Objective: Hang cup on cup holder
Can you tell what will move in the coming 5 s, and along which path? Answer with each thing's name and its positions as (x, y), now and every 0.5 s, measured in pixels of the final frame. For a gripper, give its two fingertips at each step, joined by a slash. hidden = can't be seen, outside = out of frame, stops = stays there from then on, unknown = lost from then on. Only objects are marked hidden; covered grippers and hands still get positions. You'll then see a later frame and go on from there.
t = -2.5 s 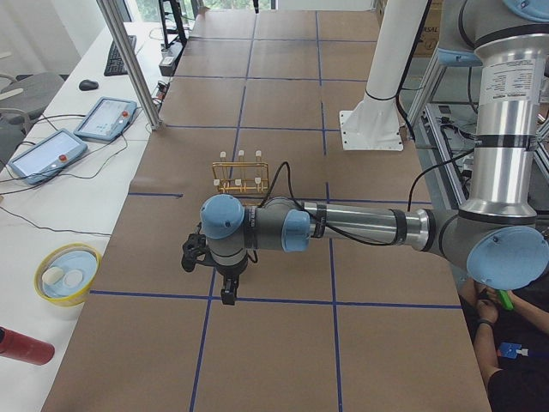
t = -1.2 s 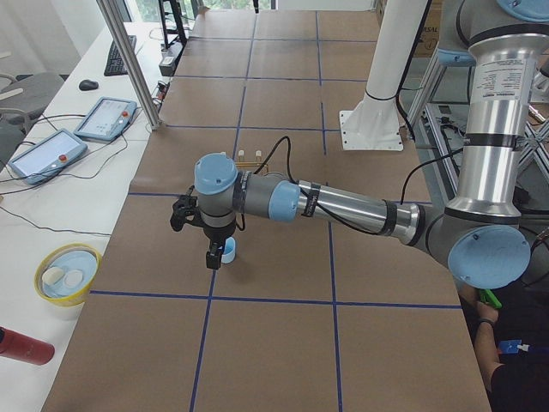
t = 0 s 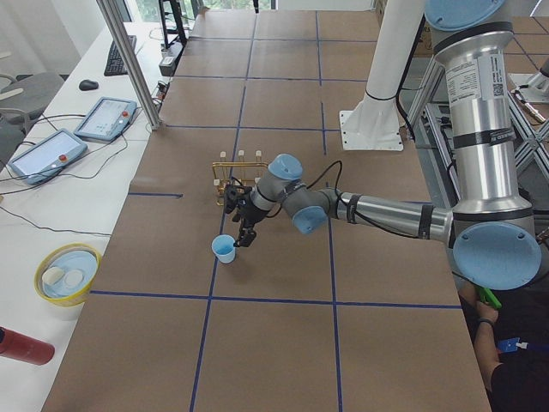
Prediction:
robot's left gripper: (236, 246)/(235, 223) (247, 249)/(241, 228) (243, 257)/(233, 236) (233, 256)/(224, 235) (228, 256)/(219, 235) (230, 256)/(222, 235) (234, 261)/(226, 241) (234, 267)/(226, 247) (232, 267)/(224, 247) (228, 268)/(220, 249) (224, 270)/(217, 253)

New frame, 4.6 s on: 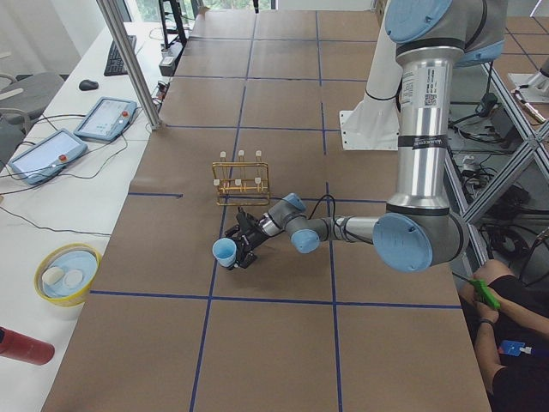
light blue cup: (225, 252) (218, 243) (211, 234) (214, 219) (226, 198) (237, 183) (245, 172) (250, 166) (252, 166) stops
robot's left gripper: (228, 269)/(219, 249) (222, 270)/(215, 254) (204, 254)/(200, 238) (212, 237)/(211, 218) (224, 208)/(222, 187) (237, 182)/(231, 165) (245, 170)/(234, 159) (249, 162)/(238, 156) (252, 157)/(240, 157) (253, 156)/(243, 163) (256, 159)/(249, 169)

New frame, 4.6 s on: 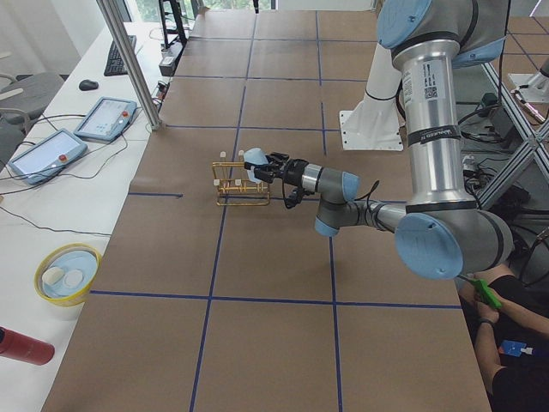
light blue cup: (256, 165) (256, 165) (256, 166) (256, 167) (255, 168) (255, 169) (256, 172) (257, 180) (258, 188) stops
robot's left gripper: (254, 156)/(244, 164) (256, 159)/(250, 170) (253, 158)/(248, 170) (252, 155)/(247, 167) (251, 159)/(246, 170) (251, 162)/(246, 173) (252, 163)/(247, 175) (255, 160)/(248, 176) (255, 153)/(247, 167) (254, 147)/(245, 153) (248, 153)/(237, 143)

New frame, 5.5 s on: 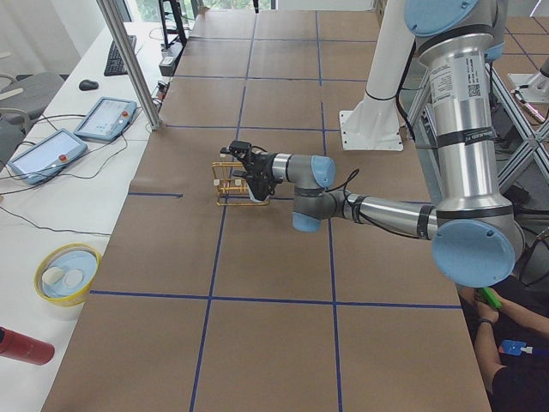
robot's left gripper: (232, 174)/(221, 152) (221, 201)/(211, 173) (225, 236)/(219, 206) (233, 269)/(235, 240) (244, 296)/(251, 266) (254, 300)/(261, 269) (250, 296)/(256, 265) (249, 299)/(255, 268) (255, 301)/(259, 270) stops

